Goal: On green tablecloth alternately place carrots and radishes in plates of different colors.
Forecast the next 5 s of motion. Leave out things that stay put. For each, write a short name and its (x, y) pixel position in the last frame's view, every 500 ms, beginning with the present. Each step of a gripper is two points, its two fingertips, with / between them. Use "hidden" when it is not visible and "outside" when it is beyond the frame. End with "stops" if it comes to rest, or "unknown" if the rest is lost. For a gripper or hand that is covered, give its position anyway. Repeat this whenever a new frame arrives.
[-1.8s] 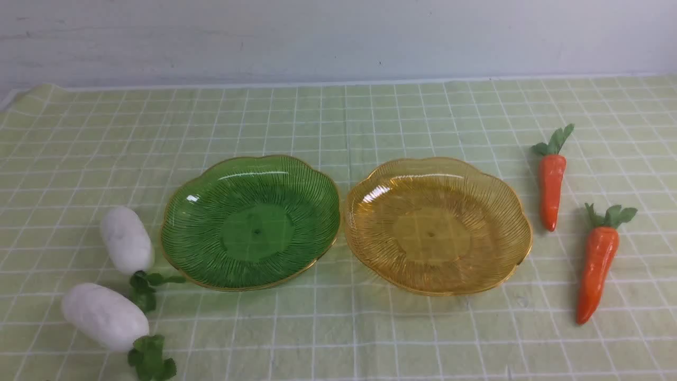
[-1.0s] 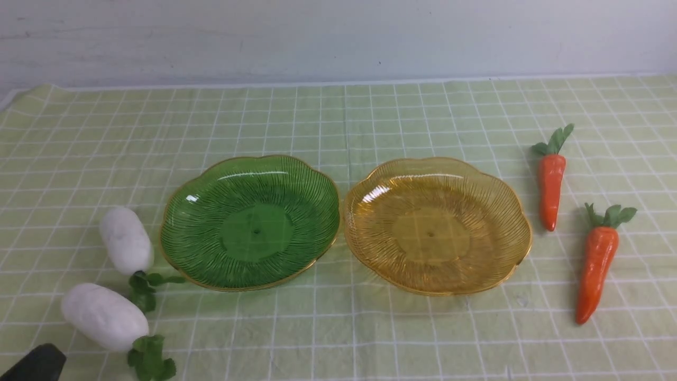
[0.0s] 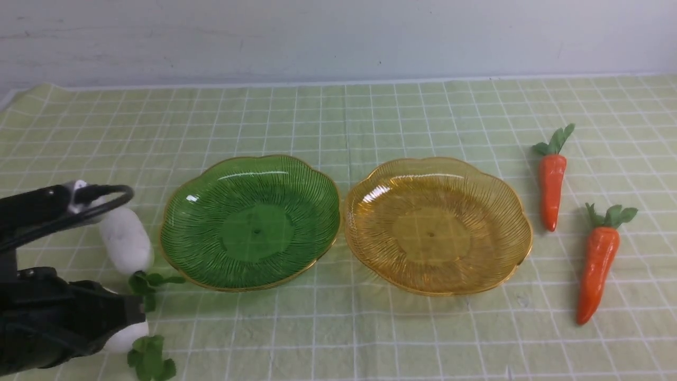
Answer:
white radish with leaves: (114, 327) (114, 327) (114, 327) (94, 336) (246, 255) (377, 194) (420, 214) (460, 227) (478, 229) stops
white radish with leaves: (132, 256) (132, 256) (132, 256) (132, 256) (132, 256) (132, 256) (132, 256) (132, 256) (132, 256) (132, 256) (115, 255)
orange carrot with leaves: (599, 259) (599, 259) (599, 259) (599, 259) (599, 259) (595, 249) (576, 196) (471, 160) (304, 187) (253, 216) (240, 218)
robot's left gripper: (131, 307)/(131, 307) (76, 302)/(79, 300) (68, 324)/(122, 290) (87, 333)/(123, 311) (230, 191)/(266, 185) (386, 185)/(418, 186) (403, 206)/(441, 206) (289, 117)/(291, 117) (81, 186)/(81, 186) (89, 224)/(118, 208) (105, 246)/(138, 229)
robot's right gripper: outside outside (668, 277)/(668, 277) (667, 300)/(667, 300) outside (597, 265)/(638, 276) (586, 267)/(606, 271) (442, 153)/(460, 153) (291, 190)/(310, 190) (260, 185)/(299, 182) (280, 149)/(313, 144)

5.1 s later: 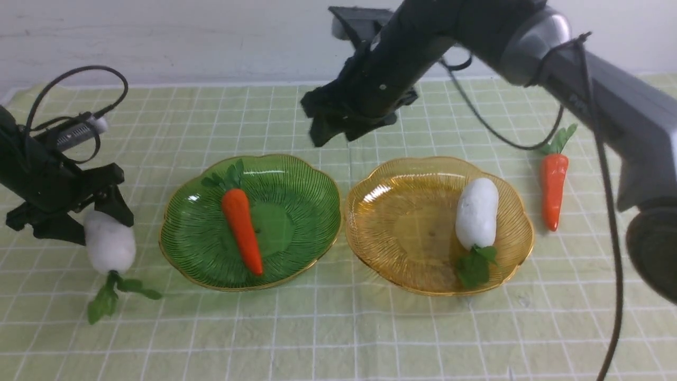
white radish with leaves: (111, 255) (309, 213) (410, 211) (414, 220) (416, 220) stops
orange carrot with leaves: (552, 177) (552, 177) (553, 177) (532, 134) (339, 156) (279, 202) (276, 212) stops
robot's left gripper: (92, 236)/(127, 221) (272, 106)/(307, 99) (407, 192)/(443, 193) (320, 126)/(327, 126) (86, 44)/(86, 44) (30, 267)/(30, 267) outside outside outside outside outside
robot's right gripper: (319, 137)/(346, 132) (571, 101)/(571, 101) (553, 181)/(581, 185) (531, 165)/(547, 170) (308, 161)/(324, 160) (286, 186)/(319, 181) outside outside outside outside outside

